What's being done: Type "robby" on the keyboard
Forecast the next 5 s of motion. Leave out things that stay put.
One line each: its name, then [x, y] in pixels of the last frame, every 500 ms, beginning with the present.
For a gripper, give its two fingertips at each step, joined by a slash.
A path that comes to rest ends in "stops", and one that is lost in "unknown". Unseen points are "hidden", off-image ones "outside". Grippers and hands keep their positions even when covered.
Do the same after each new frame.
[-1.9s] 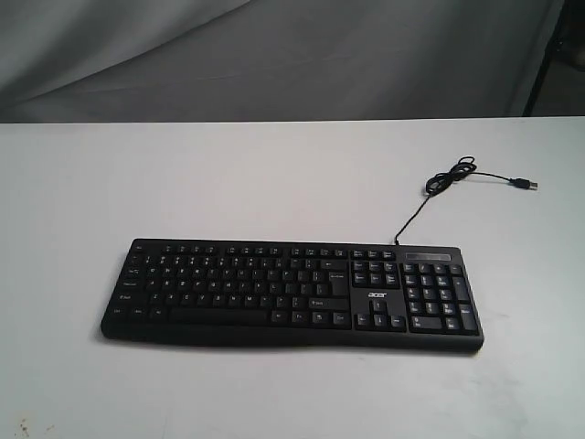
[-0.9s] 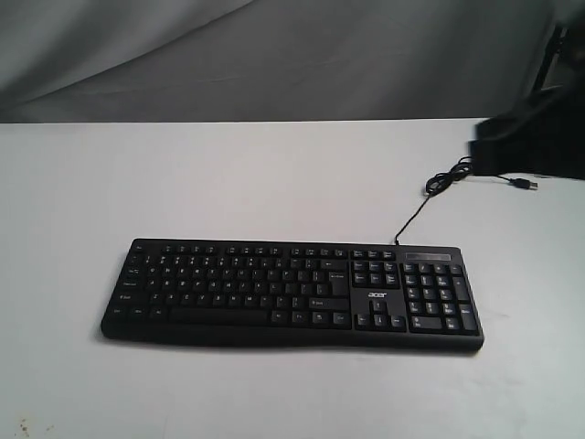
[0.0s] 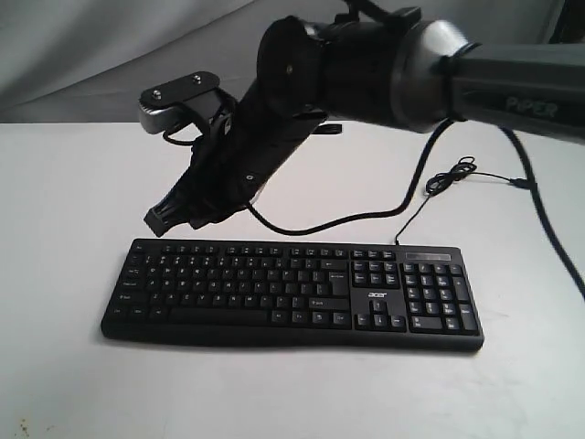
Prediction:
robot's right gripper: [191, 222]/[191, 222] [166, 256]/[166, 256] [179, 265]/[179, 265] [188, 264]/[188, 264] [190, 266]/[190, 266] [191, 267]/[191, 267] [193, 263]/[193, 263] [266, 256]/[266, 256] [269, 268]/[269, 268] [265, 260]/[265, 260] [216, 285]/[216, 285]

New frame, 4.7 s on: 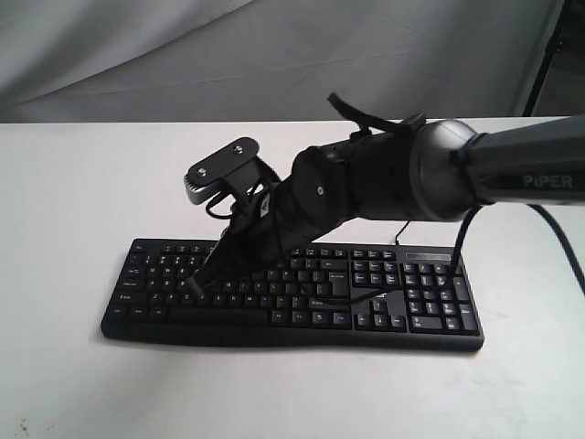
robot's right gripper: [232, 259]/[232, 259] [215, 285]/[215, 285] [211, 289]/[211, 289] [213, 301]/[213, 301] [213, 302]/[213, 302] [211, 294]/[211, 294] [219, 284]/[219, 284] [224, 260]/[224, 260] [224, 266]/[224, 266] [222, 255]/[222, 255] [335, 243]/[335, 243]

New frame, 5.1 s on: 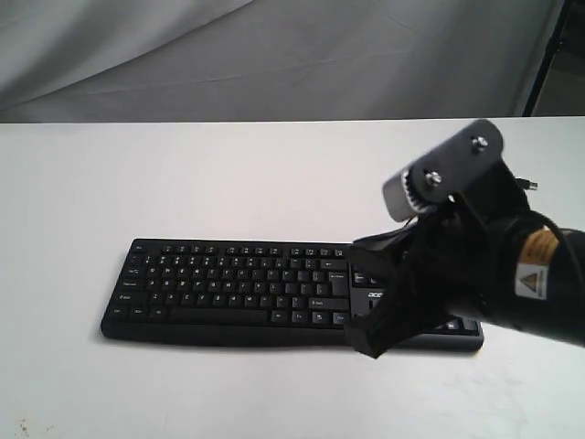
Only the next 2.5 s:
robot's right gripper: [355, 253]/[355, 253] [406, 247]/[406, 247] outside outside stops

